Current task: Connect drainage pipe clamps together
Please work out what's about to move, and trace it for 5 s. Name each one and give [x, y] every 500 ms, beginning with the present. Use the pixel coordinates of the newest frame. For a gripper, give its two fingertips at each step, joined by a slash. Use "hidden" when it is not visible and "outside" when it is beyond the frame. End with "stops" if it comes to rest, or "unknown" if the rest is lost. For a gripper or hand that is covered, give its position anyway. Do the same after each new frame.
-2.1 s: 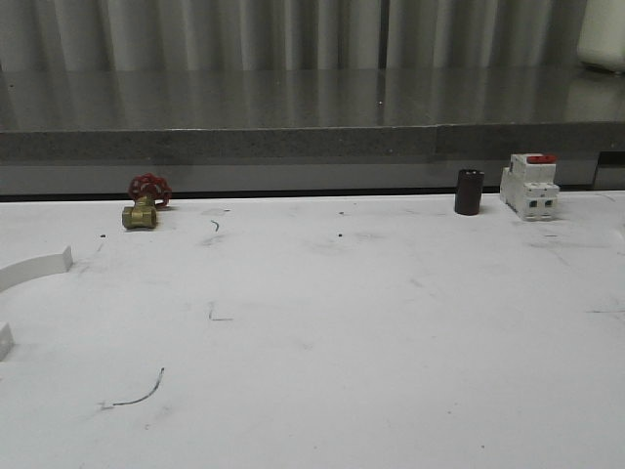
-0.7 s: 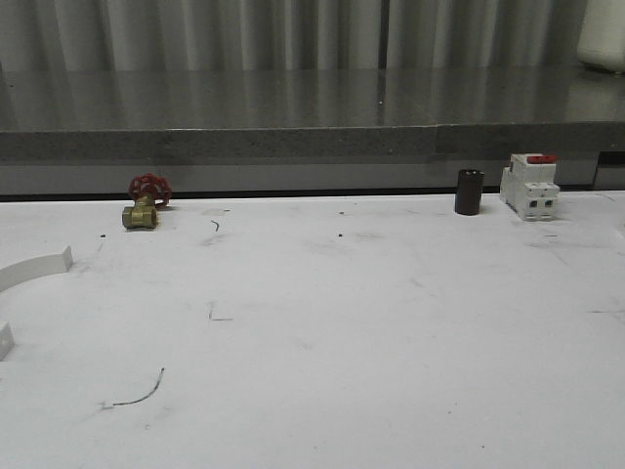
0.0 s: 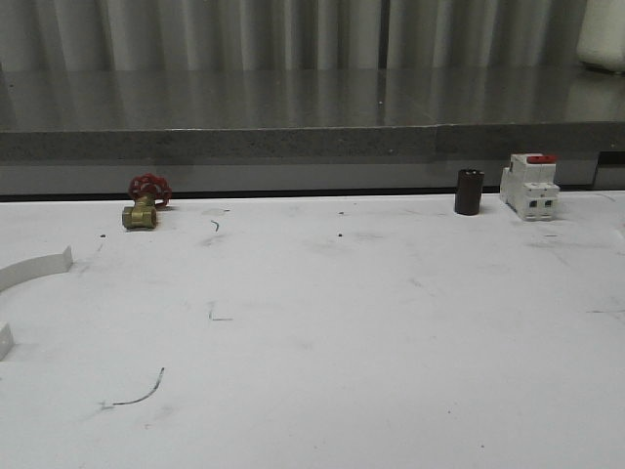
white half-ring pipe clamp: [10, 299] [10, 299] [10, 299] [10, 299] [10, 299] [10, 299] [10, 299] [27, 291] [64, 274] [137, 251] [246, 246]
robot's left gripper: outside outside outside outside outside outside outside/[14, 281] outside outside [95, 224]/[113, 224] [241, 217]/[260, 214]

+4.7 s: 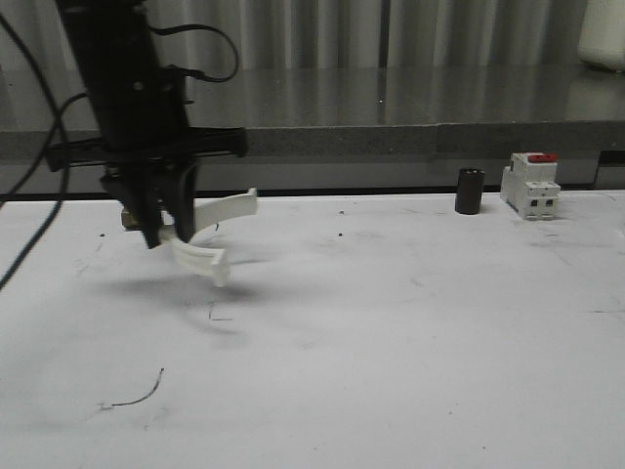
white half-ring pipe clamp: [205, 235] [269, 252] [268, 265] [267, 275] [266, 283] stops
robot's left gripper: [163, 215]/[182, 213] [244, 228]/[262, 225] [239, 241]/[260, 239] [234, 255]/[257, 252] [228, 235]/[274, 233] [189, 56]/[211, 58] outside outside outside outside outside

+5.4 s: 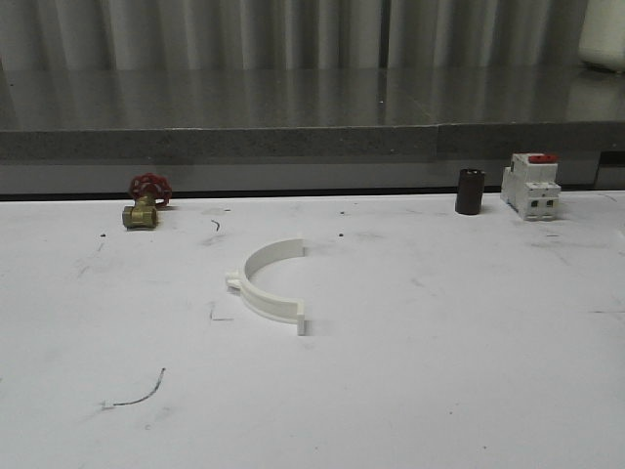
white half-ring pipe clamp: hidden hidden hidden hidden hidden [614, 215] [529, 217] [425, 233] [369, 259] [351, 270] [348, 273]
robot's right gripper: outside outside outside outside outside outside [552, 221]/[578, 222] [419, 227]/[442, 228] [376, 254]/[398, 257] [371, 278]/[393, 281] [365, 276]/[387, 281]

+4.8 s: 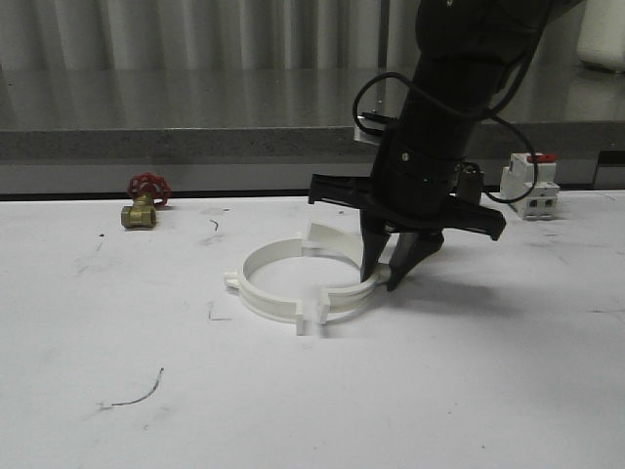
robot's right gripper: [367, 276]/[389, 280] [365, 276]/[387, 280] [363, 275]/[387, 281] [359, 276]/[384, 283] [352, 274]/[386, 283] [338, 268]/[389, 284] [342, 196]/[399, 214] [440, 84]/[440, 84] outside outside outside

